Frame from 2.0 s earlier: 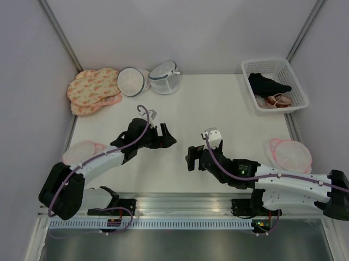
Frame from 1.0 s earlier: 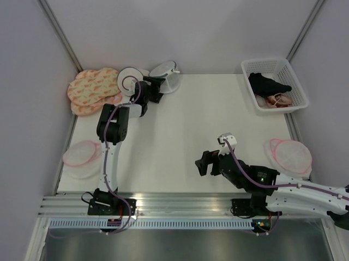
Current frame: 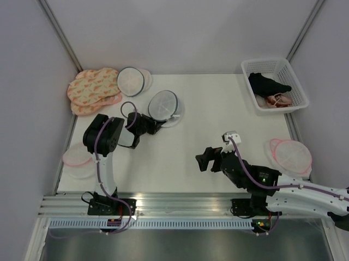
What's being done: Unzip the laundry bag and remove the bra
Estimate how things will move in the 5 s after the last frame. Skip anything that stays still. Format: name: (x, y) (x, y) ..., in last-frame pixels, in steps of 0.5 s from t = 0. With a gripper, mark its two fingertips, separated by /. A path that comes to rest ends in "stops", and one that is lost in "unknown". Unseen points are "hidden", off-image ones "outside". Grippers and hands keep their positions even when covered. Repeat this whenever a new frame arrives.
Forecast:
white mesh laundry bag with blue zipper: (165, 109) (178, 142) (179, 144) (178, 149) (181, 148) (186, 147) stops
robot's left gripper: (165, 122)/(165, 122) (173, 153)/(173, 153) (172, 154)/(172, 154) (172, 160)/(172, 160) (170, 160)/(177, 154) (166, 157)/(172, 151) (168, 162)/(176, 154) (178, 162)/(186, 154) (175, 165)/(184, 157) (176, 162)/(185, 153) (179, 158)/(185, 152)
robot's right gripper: (196, 156)/(214, 153) (183, 150)/(198, 147) (182, 148)/(196, 149) (185, 143)/(193, 146) (191, 141)/(191, 141) (196, 141)/(196, 141) (194, 141)/(194, 141) (192, 146)/(192, 146) (193, 145)/(193, 145) (192, 141)/(192, 141) (192, 141)/(192, 141)

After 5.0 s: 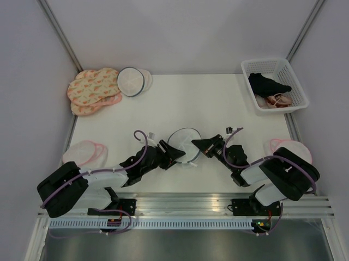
white mesh laundry bag with blue zipper: (184, 147) (185, 147) (181, 145) (182, 146) (182, 148) (181, 150) (179, 152) (183, 146) (197, 144) (193, 145) (187, 147)
robot's left gripper: (179, 158)/(185, 152) (180, 152)/(180, 152) (177, 149)/(177, 149) (178, 150)/(178, 150) (179, 153)/(179, 153) (176, 154)/(176, 154) (169, 161)/(169, 161) (171, 148)/(171, 148) (166, 135)/(177, 130) (171, 155)/(180, 150) (176, 150)/(177, 150)
robot's right gripper: (192, 141)/(192, 141) (191, 140)/(200, 143) (191, 159)/(202, 157) (186, 165)/(195, 162) (186, 163)/(190, 162) (189, 162)/(189, 162) (198, 162)/(198, 162) (200, 160)/(200, 160) (192, 164)/(192, 164) (183, 164)/(183, 164) (179, 164)/(179, 164)

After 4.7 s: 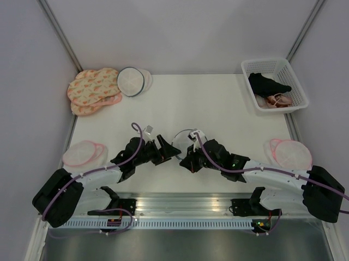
white mesh laundry bag with blue zipper: (189, 146) (185, 149) (183, 148) (182, 141) (181, 141) (175, 146) (173, 148) (174, 149) (179, 142) (190, 135) (195, 140)
robot's left gripper: (171, 157)/(180, 151) (176, 150)/(176, 150) (169, 151)/(169, 151) (169, 135)/(170, 134) (155, 139)/(166, 134) (158, 159)/(168, 151) (173, 156)/(173, 156) (173, 156)/(173, 156) (177, 147)/(177, 147) (166, 136)/(177, 131) (166, 149)/(176, 145)
robot's right gripper: (180, 163)/(180, 163) (181, 167)/(181, 167) (200, 162)/(200, 162) (198, 153)/(198, 153) (182, 161)/(182, 161) (171, 166)/(171, 166) (172, 166)/(172, 166) (188, 164)/(188, 164) (199, 147)/(199, 147) (204, 150)/(204, 150) (185, 160)/(185, 160)

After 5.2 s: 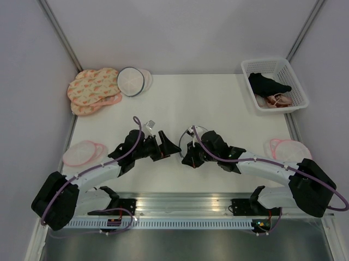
white mesh laundry bag with blue zipper: (194, 144) (190, 148) (187, 148) (188, 150) (187, 148) (185, 147) (183, 148) (183, 149) (190, 151) (192, 152) (194, 151)
robot's left gripper: (170, 154)/(180, 149) (181, 153)/(181, 153) (175, 152)/(177, 151) (159, 162)/(172, 155) (172, 158)/(178, 155) (173, 154)/(173, 154) (171, 155)/(171, 155) (168, 154)/(168, 154) (167, 156)/(167, 156) (168, 159)/(168, 159) (170, 160)/(170, 160)
robot's right gripper: (182, 162)/(182, 162) (184, 164)/(184, 164) (200, 165)/(200, 165) (209, 162)/(209, 162) (204, 160)/(204, 160) (201, 154)/(216, 152) (178, 143)/(194, 138) (208, 149)/(226, 148) (191, 152)/(207, 148) (180, 150)/(191, 146) (178, 151)/(189, 146)

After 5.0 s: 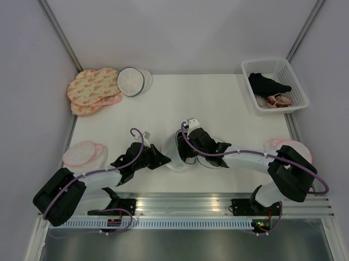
white mesh laundry bag with blue zipper: (194, 151) (194, 153) (196, 154) (199, 155) (202, 156) stops
black bra: (182, 147) (181, 148) (185, 148) (190, 144) (205, 128) (228, 94) (264, 78) (278, 84) stops
robot's left gripper: (170, 160)/(170, 160) (170, 161)/(170, 161) (167, 161)/(173, 158) (162, 150)/(173, 145) (169, 144)/(182, 140) (175, 142)/(188, 140) (176, 146)/(189, 145) (173, 145)/(186, 145) (168, 147)/(181, 146) (163, 149)/(175, 149) (161, 152)/(174, 151)
robot's right gripper: (178, 151)/(189, 146) (174, 150)/(182, 145) (184, 149)/(184, 149) (192, 147)/(192, 147) (205, 129)/(205, 129) (232, 86)/(232, 86) (288, 54)/(288, 54) (270, 68)/(285, 78) (239, 118)/(257, 127) (229, 154)/(247, 162) (227, 160)/(241, 169)

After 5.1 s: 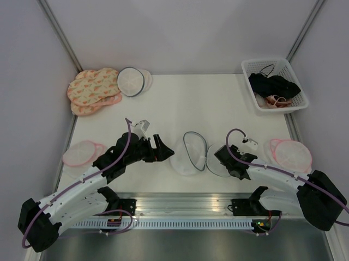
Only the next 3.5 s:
white mesh laundry bag with blue zipper: (204, 156) (201, 152) (188, 147) (162, 158) (172, 150) (210, 122) (194, 138) (192, 141)
robot's left gripper: (160, 152)/(173, 152) (159, 152)/(172, 152) (156, 154)/(169, 153) (152, 163)/(166, 160) (157, 156)/(170, 154) (149, 151)/(162, 148) (146, 154)/(159, 150) (146, 154)/(159, 150)
robot's right gripper: (228, 161)/(238, 167) (236, 152)/(236, 152) (211, 123)/(211, 123) (173, 139)/(173, 139) (192, 128)/(192, 128) (221, 113)/(221, 113) (184, 141)/(190, 133) (188, 130)/(206, 121)

